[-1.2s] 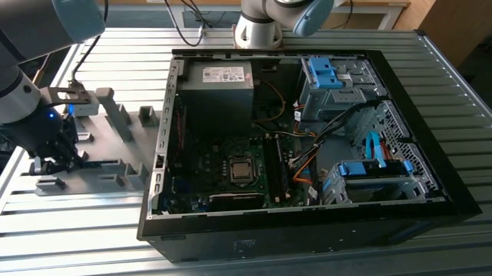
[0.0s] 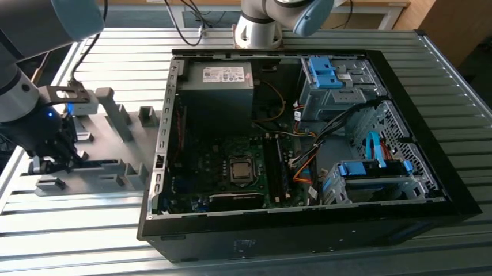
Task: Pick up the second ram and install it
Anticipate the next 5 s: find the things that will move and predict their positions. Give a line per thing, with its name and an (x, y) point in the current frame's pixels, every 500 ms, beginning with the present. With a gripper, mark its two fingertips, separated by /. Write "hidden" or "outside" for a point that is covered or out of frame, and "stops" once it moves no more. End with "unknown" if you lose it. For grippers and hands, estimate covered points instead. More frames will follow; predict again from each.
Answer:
green RAM stick: (83, 165) (82, 164) (82, 164) (81, 163) (81, 162) (80, 160) (79, 159) (78, 157) stops
gripper: (80, 166)/(80, 168) (80, 166)/(79, 167) (79, 165)/(79, 167) (78, 164)/(78, 166) (77, 163)/(77, 165) (76, 162)/(76, 164) (75, 161)/(74, 163) (74, 160)/(73, 161) stops

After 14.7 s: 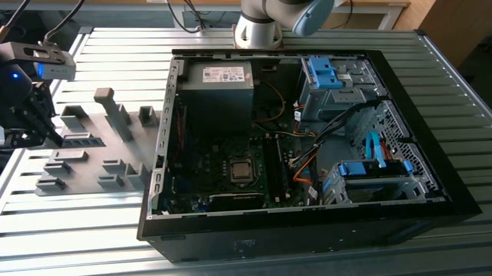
green RAM stick: (65, 143) (65, 143) (64, 142) (63, 141) (62, 139) (62, 139) (61, 138) (60, 137) (59, 136) stops
gripper: (60, 146)/(60, 148) (60, 146)/(59, 148) (59, 145)/(58, 147) (58, 144)/(57, 146) (57, 143)/(56, 145) (56, 142)/(55, 144) (55, 142)/(55, 143) (54, 141)/(54, 143) stops

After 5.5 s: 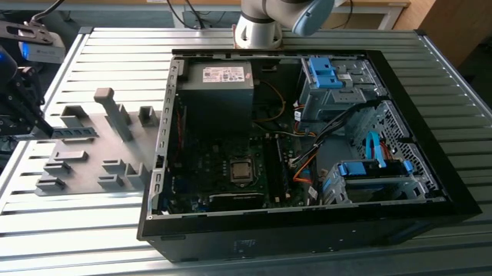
green RAM stick: (56, 133) (55, 132) (54, 132) (54, 131) (52, 129) (51, 128) (50, 127) (48, 126) (47, 124) (46, 122) (44, 121)
gripper: (51, 137)/(50, 139) (50, 136)/(49, 138) (49, 135)/(48, 137) (48, 135)/(47, 136) (47, 133)/(46, 135) (46, 132)/(45, 134) (44, 131)/(44, 133) (43, 130)/(43, 132) (42, 129)/(41, 131) (41, 127)/(40, 129) (39, 126)/(38, 128)

